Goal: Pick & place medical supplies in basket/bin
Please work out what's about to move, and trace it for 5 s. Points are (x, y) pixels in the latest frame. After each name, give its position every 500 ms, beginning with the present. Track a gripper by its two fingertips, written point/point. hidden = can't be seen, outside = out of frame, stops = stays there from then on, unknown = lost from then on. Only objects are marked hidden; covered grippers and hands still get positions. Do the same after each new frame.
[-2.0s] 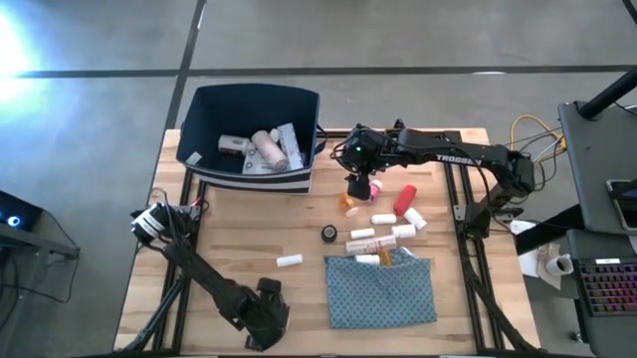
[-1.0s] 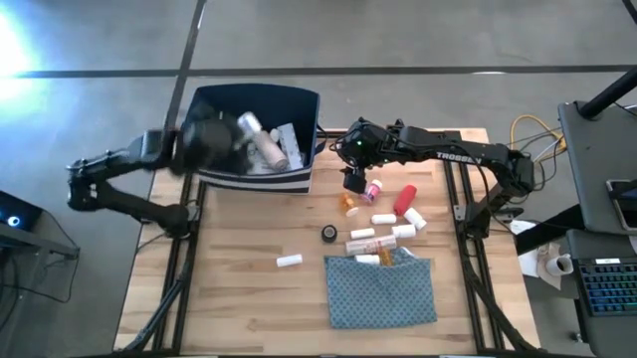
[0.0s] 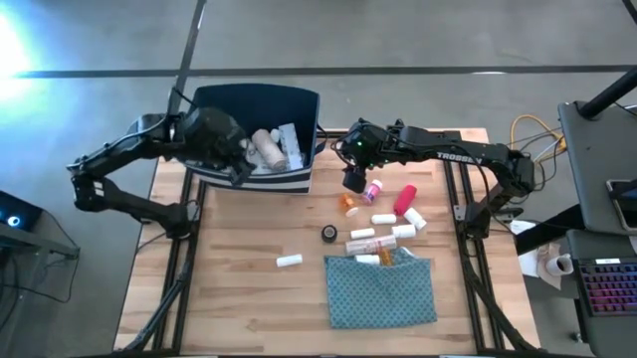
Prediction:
white gauze roll: (290, 261) (290, 261) (290, 261) (289, 260) (282, 234) (265, 169) (252, 115) (229, 161) stops
robot's left gripper: (249, 153)/(258, 167) (263, 236)/(262, 255) (285, 246)/(285, 264) (290, 250)/(291, 266) (269, 257)/(269, 259) (261, 159)/(263, 161) (240, 107)/(249, 117) (240, 120)/(253, 132) (239, 146)/(252, 156) (239, 153)/(251, 163) (233, 150)/(244, 162)
robot's right gripper: (343, 170)/(348, 156) (348, 173)/(353, 159) (352, 176)/(357, 162) (352, 176)/(357, 162) (352, 174)/(356, 161) (339, 166)/(344, 152) (341, 175)/(347, 162) (342, 211)/(344, 197) (330, 218)/(330, 204) (341, 241)/(338, 226) (331, 233)/(333, 219)

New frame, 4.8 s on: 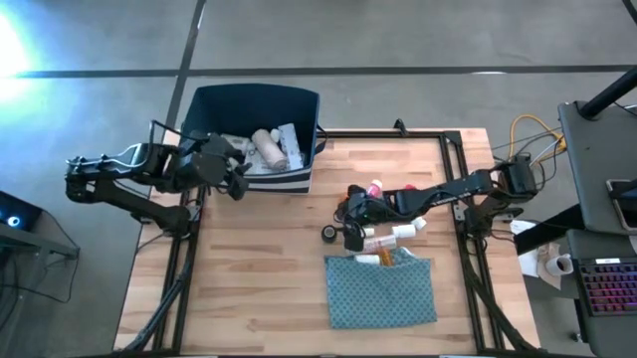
black tape roll: (329, 234) (329, 234) (329, 234) hidden hidden hidden hidden (292, 137) (292, 149) stops
robot's left gripper: (238, 152)/(250, 164) (224, 148)/(235, 159) (222, 149)/(233, 161) (222, 150)/(233, 162) (220, 150)/(231, 161) (219, 150)/(231, 161) (220, 150)/(231, 162) (220, 150)/(232, 161) (221, 153)/(233, 164) stops
robot's right gripper: (334, 229)/(335, 215) (335, 236)/(337, 222) (334, 238)/(337, 217) (331, 248)/(334, 225) (325, 241)/(329, 220) (326, 227)/(329, 217) (306, 140)/(314, 131) (279, 125)/(290, 114) (328, 180)/(336, 160) (366, 244)/(372, 224) (366, 268)/(372, 249)

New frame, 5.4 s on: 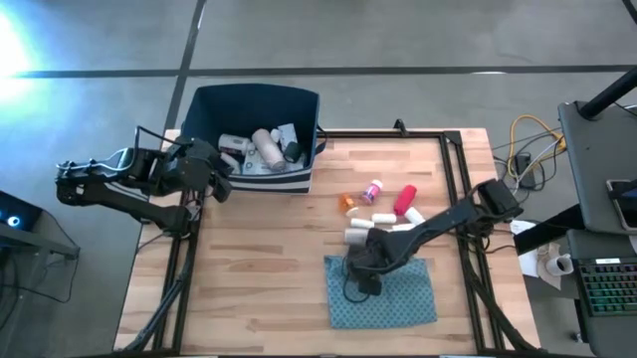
small white bottle: hidden hidden (334, 154) (286, 119) (286, 133) (281, 132) (277, 130) stops
amber pill bottle: hidden hidden (385, 258) (385, 258) (385, 258) (386, 257) (386, 257) (386, 257) hidden (282, 137) (262, 139)
robot's right gripper: (363, 273)/(367, 254) (358, 240)/(362, 231) (328, 149)/(336, 143) (271, 128)/(280, 120) (305, 161)/(313, 144) (376, 221)/(385, 204) (373, 261)/(392, 255) (374, 251)/(385, 248) (339, 194)/(347, 191) (284, 112)/(293, 109) (308, 145)/(321, 130)

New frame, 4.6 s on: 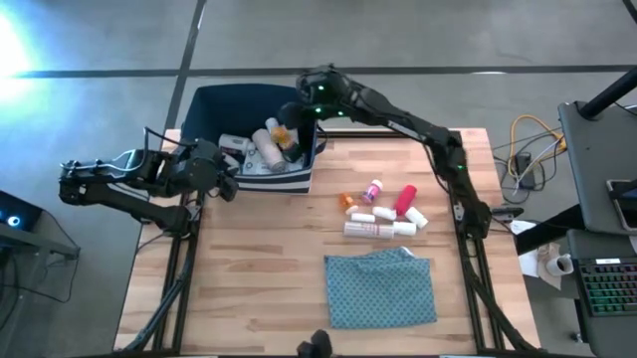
amber pill bottle: (282, 137) (257, 139) (247, 140) stops
long white spray can: (369, 230) (369, 230) (369, 230) (369, 230) (371, 231) (373, 234) (375, 237) (354, 212) (308, 153) (281, 128) (289, 163)
white gauze roll: (363, 218) (363, 218) hidden hidden hidden hidden hidden (349, 221) stops
robot's right gripper: (279, 114)/(291, 111) (326, 165)/(337, 147) (374, 228)/(381, 208) (369, 239)/(374, 220) (362, 245)/(368, 228) (358, 239)/(365, 226) (359, 240)/(367, 230) (338, 224)/(342, 219) (295, 132)/(298, 127) (274, 119)/(280, 115) (303, 130)/(312, 120)

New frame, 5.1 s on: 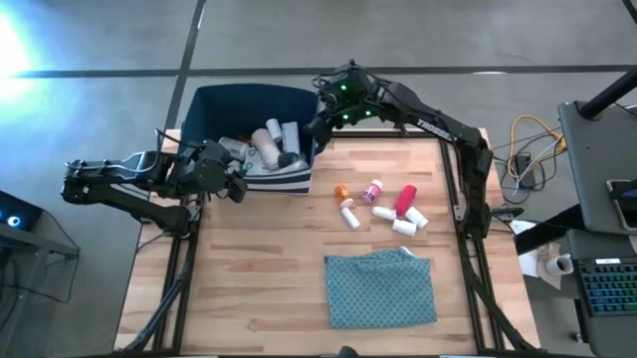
orange pill bottle with white cap: (343, 196) (344, 196) (344, 196) (344, 196) (344, 196) (346, 184) (338, 137) (298, 123) (262, 156) hidden hidden
robot's left gripper: (236, 160)/(247, 170) (235, 159)/(247, 169) (232, 158)/(244, 168) (230, 153)/(243, 163) (233, 153)/(246, 162) (237, 161)/(249, 170) (248, 166)/(258, 175) (249, 159)/(259, 167) stops
robot's right gripper: (305, 129)/(314, 120) (336, 158)/(345, 147) (347, 191)/(357, 182) (333, 191)/(345, 182) (338, 199)/(352, 190) (343, 197)/(351, 193) (337, 134)/(345, 132) (286, 121)/(292, 118) (279, 140)/(289, 130) (307, 125)/(322, 111) (335, 149)/(350, 135)

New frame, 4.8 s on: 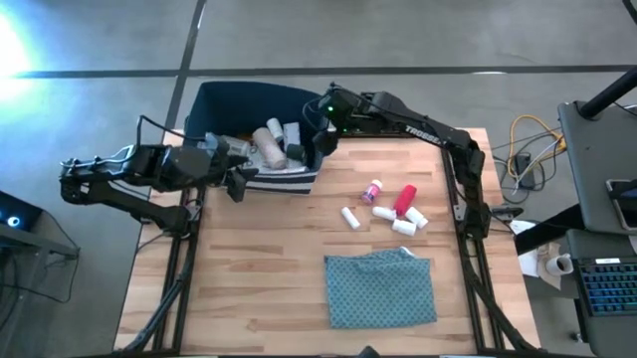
black tape roll: (295, 152) (301, 154) (307, 156) stops
small white bottle: (276, 129) (284, 130) (292, 131) stops
amber pill bottle: (248, 139) (254, 141) (260, 142) stops
pink bottle with white cap: (373, 190) (373, 190) (373, 190) (373, 190) (373, 190) hidden hidden hidden (338, 160) (296, 135) (294, 160)
robot's right gripper: (325, 139)/(339, 125) (332, 137)/(347, 124) (366, 144)/(383, 135) (380, 182)/(393, 169) (381, 195)/(382, 177) (375, 198)/(369, 181) (372, 203)/(368, 187) (362, 198)/(364, 190) (332, 158)/(336, 150) (286, 141)/(291, 132) (289, 146)/(298, 132)

